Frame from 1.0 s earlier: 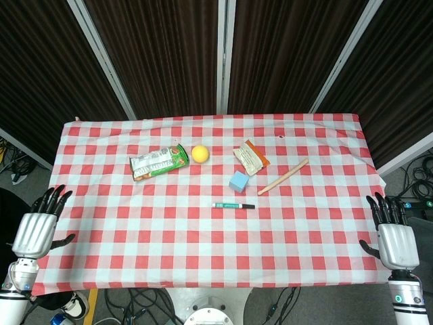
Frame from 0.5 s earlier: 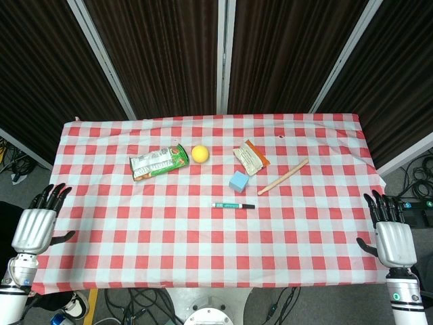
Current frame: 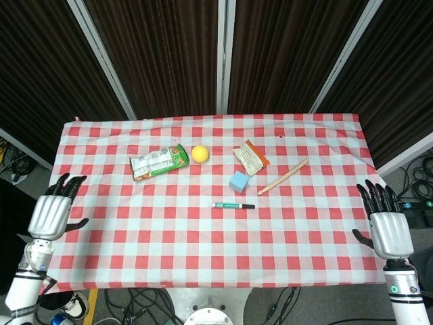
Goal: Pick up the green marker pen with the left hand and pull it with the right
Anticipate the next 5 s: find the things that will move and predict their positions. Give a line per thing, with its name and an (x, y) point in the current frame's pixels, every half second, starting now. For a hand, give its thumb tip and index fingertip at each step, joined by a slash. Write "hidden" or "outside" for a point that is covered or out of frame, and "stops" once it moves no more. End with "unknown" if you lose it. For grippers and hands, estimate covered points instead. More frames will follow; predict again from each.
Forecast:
green marker pen: (231, 206) (231, 206) (231, 206) (231, 206) (231, 206) (231, 206) (231, 206) (231, 206) (231, 206) (230, 202) (228, 194)
black marker cap: (248, 207) (248, 207) (248, 207) (248, 207) (248, 207) (248, 207) (248, 207) (248, 207) (248, 207) (247, 201) (245, 191)
left robot hand: (88, 219)/(86, 177) (155, 202)/(162, 171) (189, 206)/(194, 184) (204, 208)/(207, 189) (216, 212)/(221, 193) (220, 212)/(225, 195) (220, 211)/(224, 198) (220, 211)/(223, 200) (219, 211)/(223, 201) (218, 208)/(221, 199) (213, 201)/(216, 191)
right robot hand: (353, 230)/(358, 185) (349, 230)/(351, 185) (348, 231)/(350, 186) (349, 231)/(351, 186) (348, 232)/(350, 187) (348, 232)/(350, 187) (348, 232)/(350, 187) (348, 232)/(350, 187) (349, 232)/(351, 187) (347, 230)/(350, 185) (333, 215)/(334, 178)

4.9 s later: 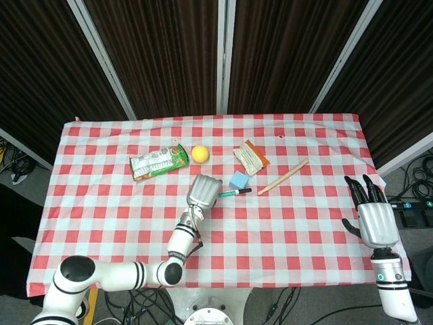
green marker pen: (228, 194) (226, 194) (232, 200) (231, 201) (231, 202) (229, 202) (219, 204) (205, 211) (202, 215) stops
black marker cap: (245, 191) (244, 191) (251, 198) (250, 198) (250, 199) (250, 199) (262, 198) (269, 208) (265, 207) stops
left robot hand: (214, 201)/(217, 191) (211, 200)/(213, 190) (219, 207)/(221, 197) (217, 207)/(219, 198) (217, 208)/(219, 199) (215, 209)/(217, 199) (206, 210)/(208, 200) (194, 215)/(196, 207) (187, 219)/(197, 196) (143, 217)/(149, 186) (116, 215)/(120, 181)
right robot hand: (342, 219)/(345, 177) (296, 200)/(290, 186) (255, 201)/(248, 189) (249, 205)/(244, 196) (248, 204)/(244, 196) (249, 203)/(245, 196) (260, 202)/(257, 195) (267, 211)/(264, 204) (267, 217)/(260, 199) (308, 223)/(305, 194) (333, 227)/(332, 192)

